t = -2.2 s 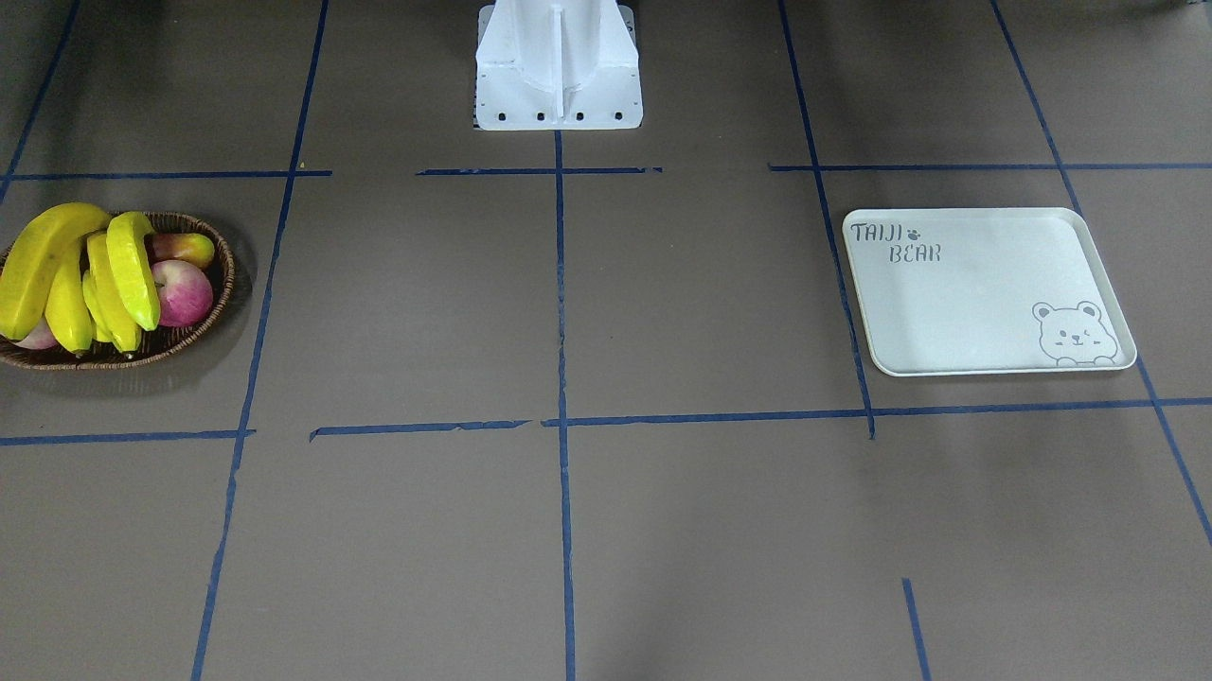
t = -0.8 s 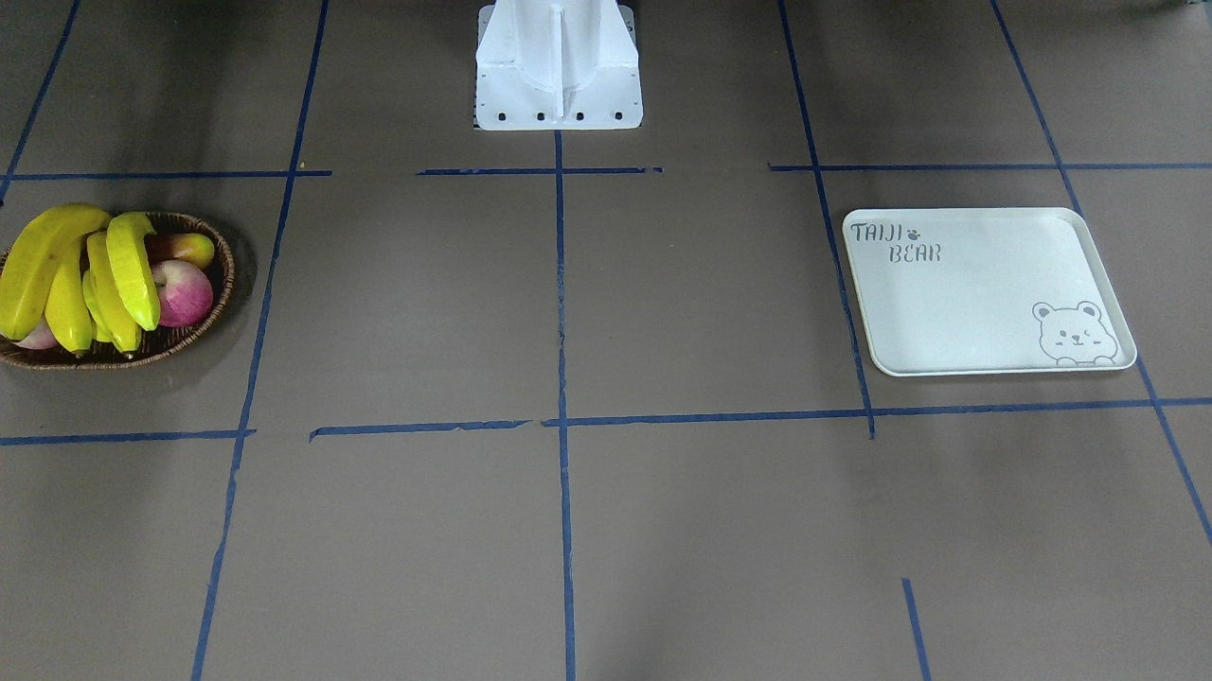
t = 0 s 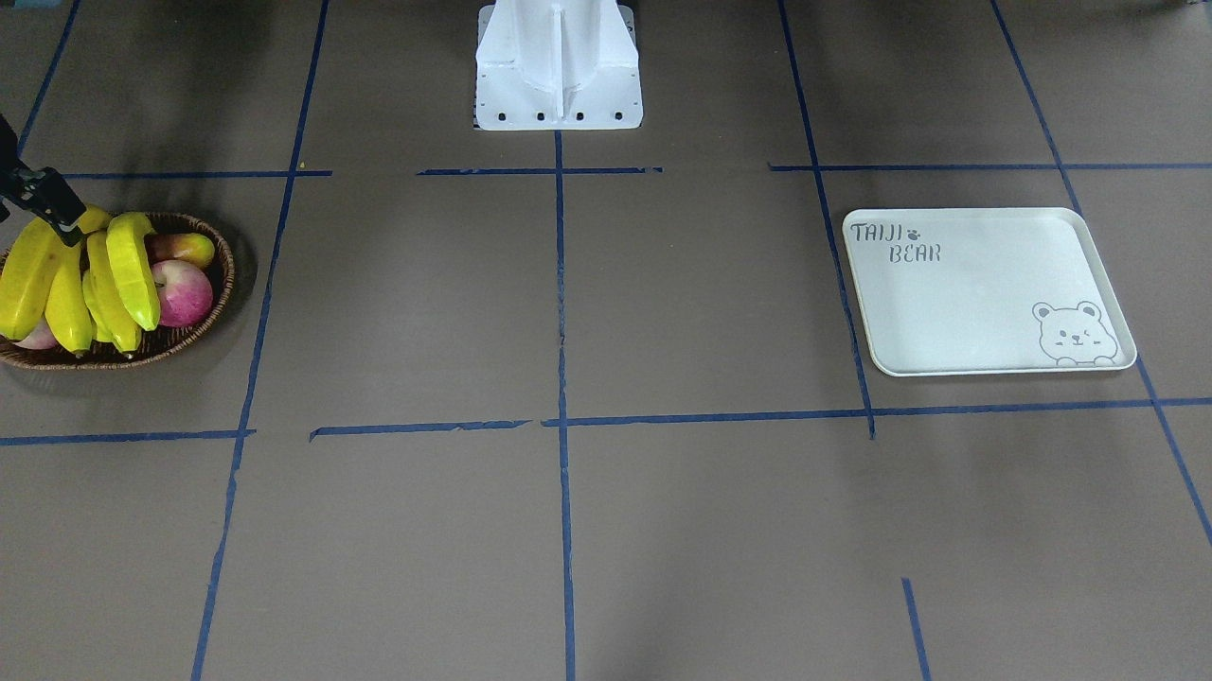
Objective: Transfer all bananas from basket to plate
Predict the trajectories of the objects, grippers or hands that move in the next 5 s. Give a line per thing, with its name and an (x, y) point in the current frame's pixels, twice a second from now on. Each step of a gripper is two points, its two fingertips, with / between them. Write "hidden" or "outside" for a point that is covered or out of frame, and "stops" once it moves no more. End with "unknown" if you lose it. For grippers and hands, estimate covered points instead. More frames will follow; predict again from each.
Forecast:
large yellow banana: (34, 263) (34, 263) (34, 256) (54, 253) (95, 260) (137, 266) (213, 270) (344, 267) (497, 250) (577, 241) (596, 243)
robot's left gripper: outside outside outside outside outside outside (1182, 284)/(1110, 272) (918, 290)/(857, 272) (797, 275)/(736, 261) (724, 282)/(671, 277) (645, 264)/(593, 263)
robot's right gripper: (75, 248)/(9, 229) (79, 257)/(22, 242) (72, 254)/(44, 248) (32, 220)/(1, 220) (1, 210)/outside (83, 229)/(50, 244) (235, 245)/(206, 259) (413, 241)/(388, 256) (546, 218)/(522, 235) (607, 216)/(582, 232) (620, 214)/(595, 230)

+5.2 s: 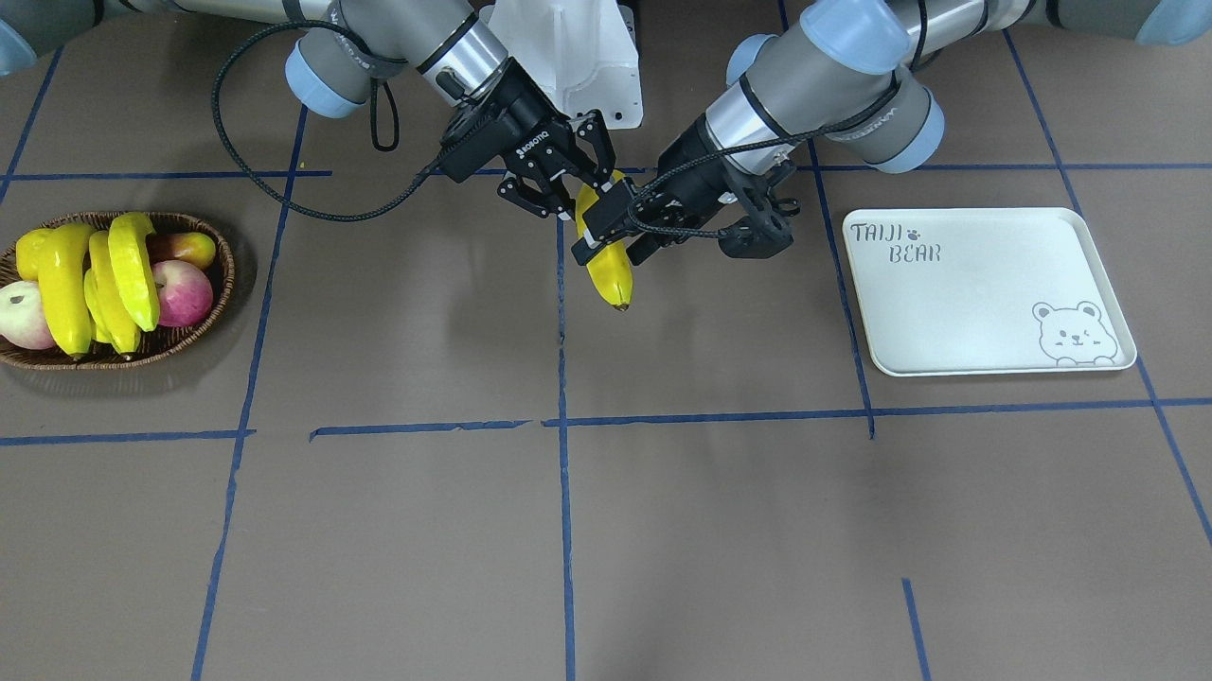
large yellow banana: (604, 244) (604, 244) (623, 246) (669, 251) (819, 267) (970, 283) (1064, 294) (1070, 294) stops
robot's left gripper: (629, 261)/(578, 259) (605, 264)/(580, 263) (604, 265)/(584, 264) (670, 290)/(654, 292) (849, 320)/(838, 327) (1010, 319)/(998, 328) (1085, 319)/(1072, 328) (1100, 307)/(1076, 319) (1103, 300)/(1066, 312) stops
robot's right gripper: (621, 214)/(595, 230) (621, 213)/(596, 229) (624, 203)/(582, 230) (562, 218)/(498, 251) (440, 283)/(370, 300) (346, 310)/(273, 325) (303, 305)/(229, 318) (288, 301)/(214, 314) (192, 260)/(113, 276) (137, 221)/(60, 241) (157, 215)/(89, 232)

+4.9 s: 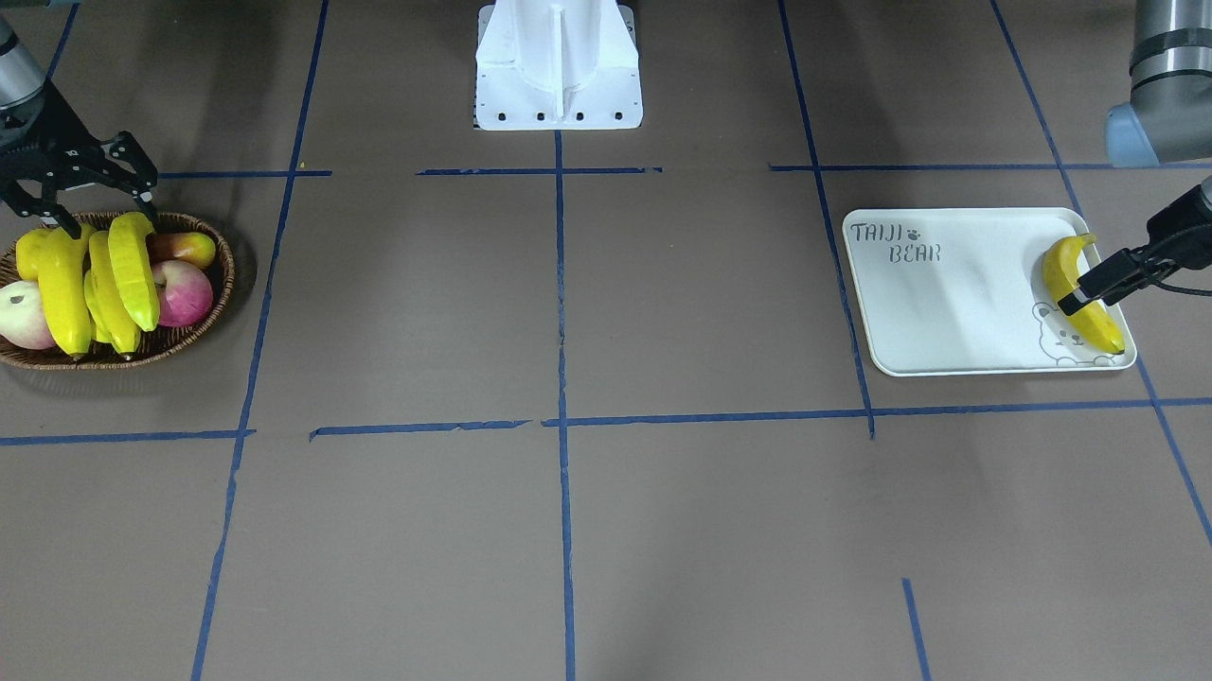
bright yellow banana: (131, 267) (132, 267) (133, 268) (134, 269) (134, 259) (164, 268) (213, 283) (375, 317) (544, 315) (597, 308) (607, 303)
robot's left gripper: (1100, 303)/(1062, 311) (1100, 303)/(1062, 311) (1100, 303)/(1062, 311) (1101, 303)/(1062, 311) (1100, 302)/(1061, 311) (1090, 305)/(1050, 304) (1036, 331)/(995, 320) (871, 331)/(831, 325) (705, 317)/(658, 308) (608, 296)/(558, 283) (590, 296)/(552, 287)
robot's right gripper: (154, 216)/(86, 233) (165, 215)/(107, 230) (162, 224)/(111, 237) (152, 231)/(125, 238) (152, 218)/(125, 225) (163, 217)/(136, 226) (260, 247)/(234, 258) (435, 273)/(410, 283) (568, 270)/(543, 281) (613, 251)/(588, 262) (617, 244)/(592, 256)

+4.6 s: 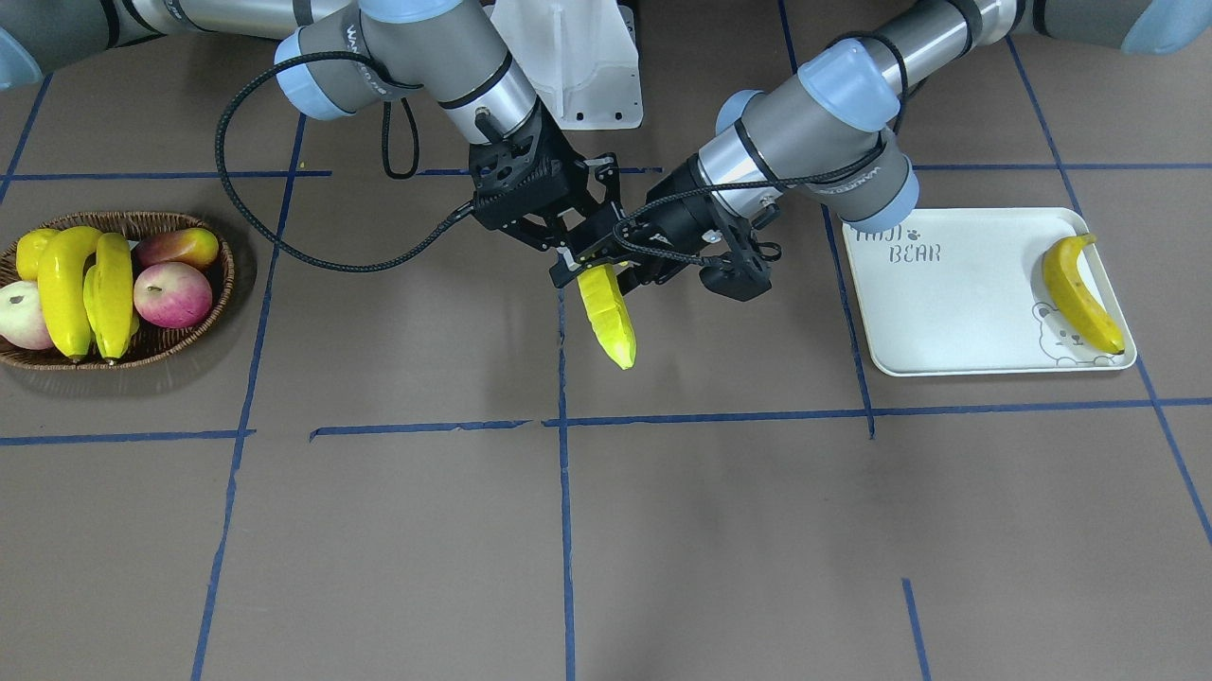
bright yellow banana: (606, 306) (607, 301) (608, 296) (717, 298) (861, 303) (990, 307) (1058, 308) stops
robot's left gripper: (601, 294)/(551, 282) (584, 298)/(556, 293) (584, 305)/(565, 301) (626, 321)/(609, 319) (806, 336)/(795, 340) (973, 329)/(961, 335) (1044, 326)/(1031, 332) (1099, 312)/(1067, 324) (1114, 326)/(1081, 333) stops
robot's right gripper: (616, 248)/(590, 260) (617, 242)/(592, 254) (620, 232)/(579, 252) (600, 208)/(527, 240) (472, 249)/(397, 272) (346, 280)/(265, 300) (259, 282)/(174, 305) (234, 270)/(148, 292) (176, 238)/(94, 259) (112, 227)/(43, 246) (85, 243)/(37, 254)

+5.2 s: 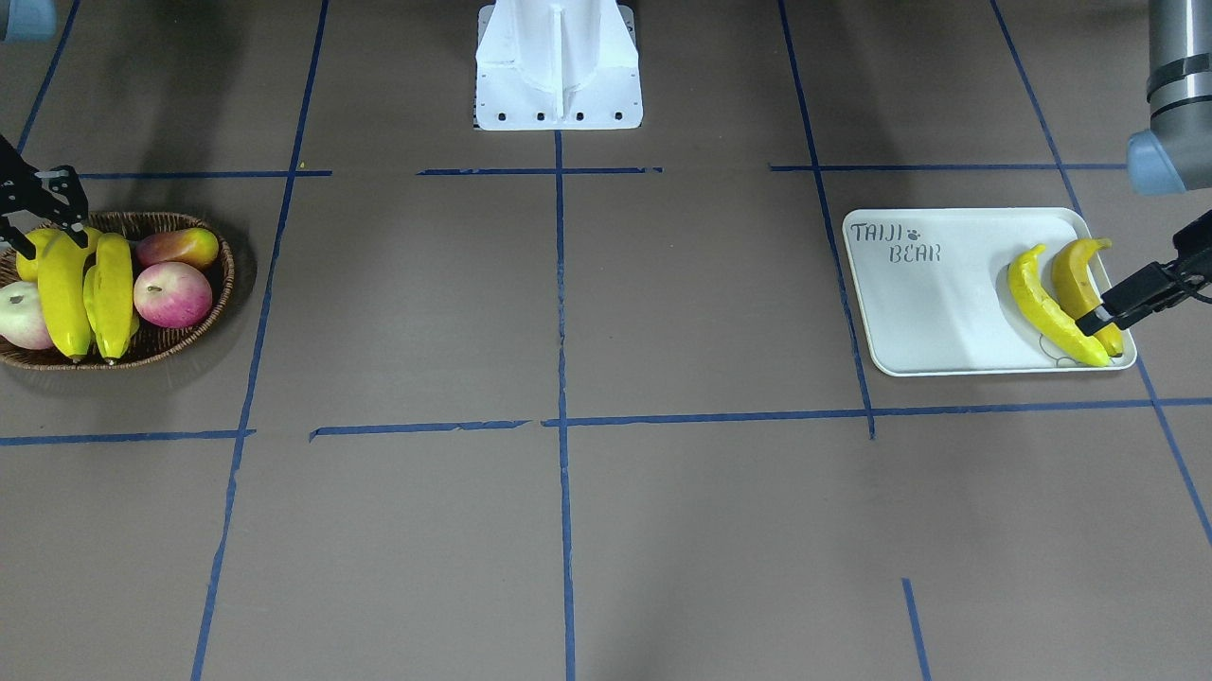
yellow banana: (66, 288) (65, 291) (64, 291) (64, 291) (65, 291) (65, 288) (63, 283) (93, 292) (131, 304) (196, 313) (328, 316)
robot's left gripper: (1112, 326)/(1079, 331) (1112, 326)/(1078, 330) (1111, 325)/(1078, 329) (1112, 323)/(1079, 327) (1112, 322)/(1079, 326) (1112, 322)/(1079, 326) (1112, 323)/(1079, 327) (1109, 325)/(1076, 330) (1100, 330)/(1066, 332) (1022, 349)/(981, 337) (874, 343)/(831, 331)
robot's right gripper: (83, 248)/(35, 259) (80, 258)/(33, 267) (80, 258)/(37, 267) (82, 258)/(39, 266) (87, 256)/(44, 265) (88, 256)/(54, 263) (75, 246)/(42, 255) (12, 249)/outside (50, 260)/(9, 271) (219, 266)/(182, 279) (393, 277)/(360, 288)

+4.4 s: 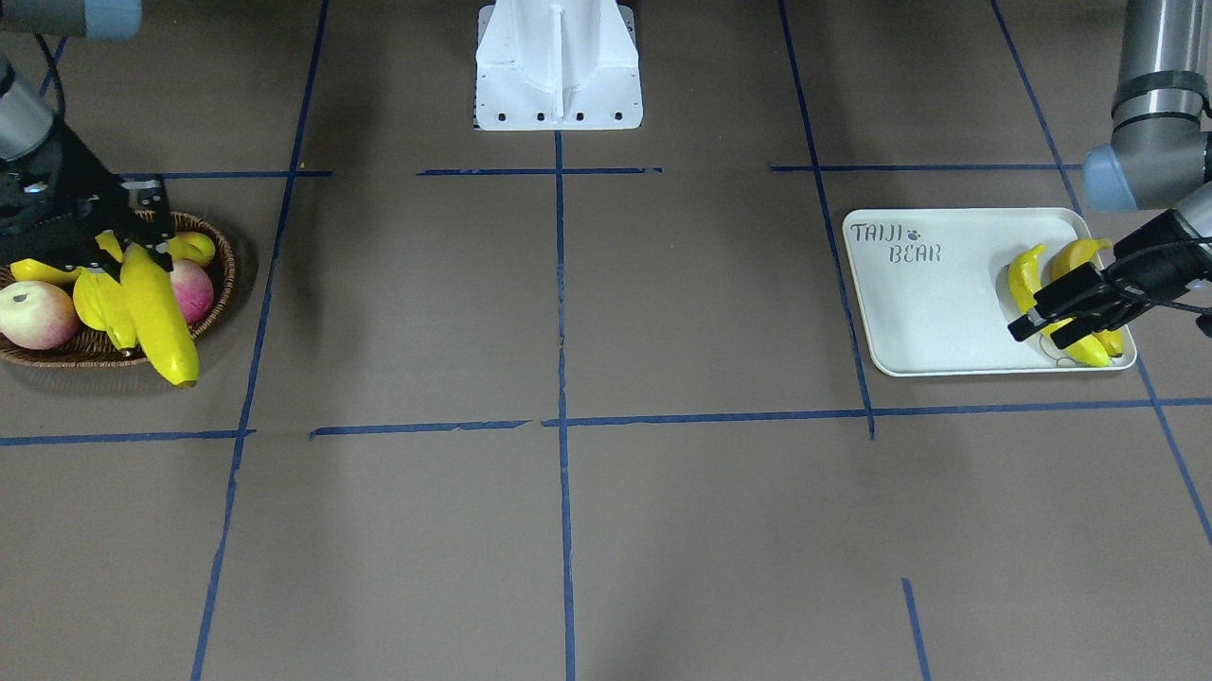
yellow banana: (157, 312) (290, 315) (422, 318) (554, 321) (577, 316) (589, 310) (631, 314) (688, 322) (745, 330) (814, 328) (891, 320)
robot's left gripper: (1055, 343)/(1015, 336) (925, 346)/(883, 333) (749, 332)/(704, 324) (663, 322)/(615, 314) (620, 319)/(569, 313) (601, 325)/(566, 329) (594, 330)/(575, 333) (608, 335)/(589, 338) (743, 357)/(729, 362) (883, 360)/(870, 367) (985, 346)/(970, 354)
robot's right gripper: (161, 266)/(123, 279) (348, 267)/(313, 278) (491, 298)/(461, 310) (570, 281)/(539, 294) (594, 270)/(564, 283) (599, 266)/(568, 280) (600, 264)/(568, 279) (604, 250)/(532, 282) (514, 296)/(439, 315) (388, 334)/(313, 352) (315, 347)/(237, 366)

